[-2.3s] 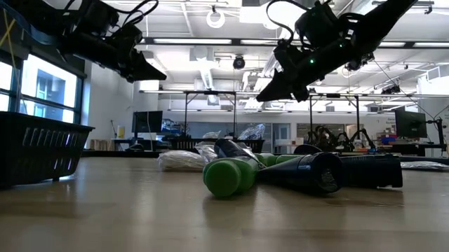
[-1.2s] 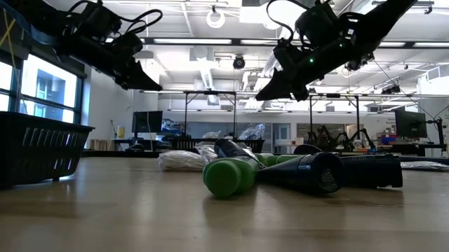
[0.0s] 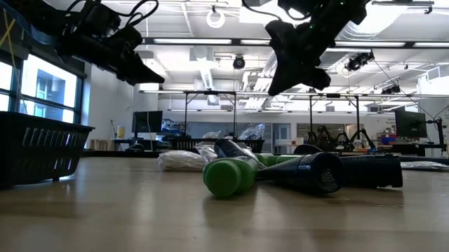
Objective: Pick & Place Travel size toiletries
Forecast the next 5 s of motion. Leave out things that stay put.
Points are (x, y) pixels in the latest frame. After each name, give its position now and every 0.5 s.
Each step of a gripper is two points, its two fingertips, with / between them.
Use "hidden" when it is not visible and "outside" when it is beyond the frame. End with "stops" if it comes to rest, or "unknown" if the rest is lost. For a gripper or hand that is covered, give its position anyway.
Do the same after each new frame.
robot's right gripper: (271, 94)/(271, 94) (272, 84)/(272, 84) (302, 94)/(302, 94) (304, 93)/(304, 93) (303, 90)/(307, 95) (267, 86)/(271, 96) (265, 108)/(271, 115) (266, 106)/(272, 115) (287, 112)/(293, 121) (293, 108)/(293, 117) (309, 107)/(310, 117)

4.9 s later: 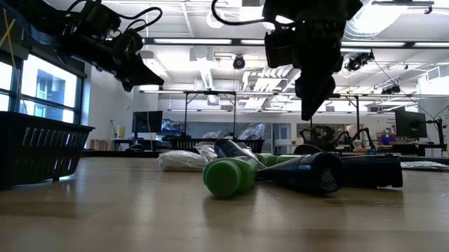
robot's right gripper: (306, 108)/(306, 118) (330, 101)/(336, 114) (358, 100)/(365, 113) (355, 93)/(362, 111) (374, 139)/(379, 149) (382, 176)/(385, 176) (382, 179)/(382, 177) (374, 179)/(374, 176) (383, 189)/(378, 185) (381, 191)/(377, 187) (381, 192)/(378, 188)

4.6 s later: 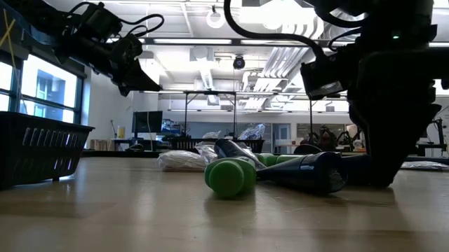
black toiletry tube: (340, 170) (338, 170) (338, 170) (329, 168) (325, 167) (326, 167) stops
robot's right gripper: (381, 191)/(378, 187) (379, 191)/(376, 188) (376, 191)/(371, 186) (368, 179)/(364, 175) (359, 175)/(355, 172) (357, 174)/(353, 171) (351, 172)/(348, 170) (337, 168)/(336, 169) (342, 169)/(341, 170) (366, 176)/(359, 174) (361, 175)/(353, 174)

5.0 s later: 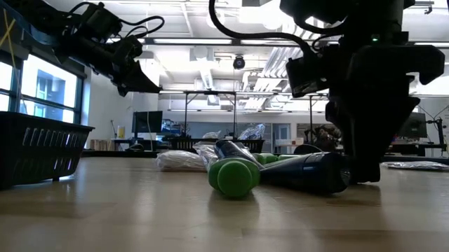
black toiletry tube: (329, 168) (329, 168) (326, 165) (323, 162) (313, 155) (276, 132) (236, 103) (214, 92) (207, 103) hidden hidden
robot's left gripper: (159, 90)/(159, 90) (159, 90)/(159, 90) (159, 90)/(159, 90) (159, 90)/(159, 90) (159, 90)/(159, 90) (166, 68)/(166, 68) (170, 38)/(170, 38) (170, 46)/(170, 41) (177, 70)/(184, 53) (181, 69)/(187, 50) (182, 55)/(185, 36)
robot's right gripper: (361, 175)/(353, 174) (361, 175)/(356, 174) (361, 175)/(355, 174) (360, 175)/(355, 174) (348, 162)/(344, 163) (321, 150)/(320, 153) (244, 105)/(251, 108) (227, 97)/(232, 97) (221, 93)/(226, 91) (220, 93)/(222, 92) (221, 99)/(221, 99)

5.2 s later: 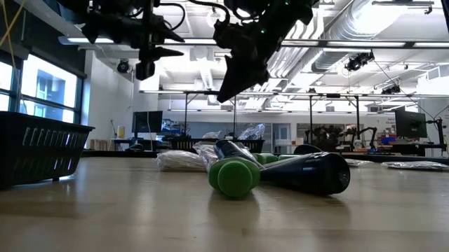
robot's left gripper: (182, 54)/(184, 43) (180, 83)/(180, 83) (186, 123)/(186, 123) (189, 145)/(189, 145) (192, 160)/(192, 160) (190, 166)/(190, 166) (195, 132)/(195, 132) (205, 126)/(209, 124) (206, 134)/(208, 130) (220, 146)/(222, 144) (216, 155)/(217, 155)
robot's right gripper: (221, 99)/(221, 99) (219, 46)/(219, 46) (227, 31)/(227, 31) (233, 41)/(233, 41) (240, 48)/(240, 48) (239, 47)/(240, 48) (238, 46)/(239, 46) (239, 45)/(239, 45) (258, 3)/(258, 3) outside outside

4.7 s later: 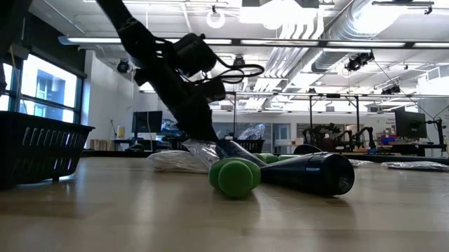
black toiletry tube: hidden hidden hidden hidden (214, 113) (169, 73) (92, 35) hidden hidden hidden hidden
robot's left gripper: (219, 153)/(220, 152) (214, 165)/(214, 166) (219, 163)/(220, 164) (219, 163)/(220, 164) (227, 126)/(228, 124) (194, 76)/(195, 67) (103, 29)/(97, 4) outside outside outside outside

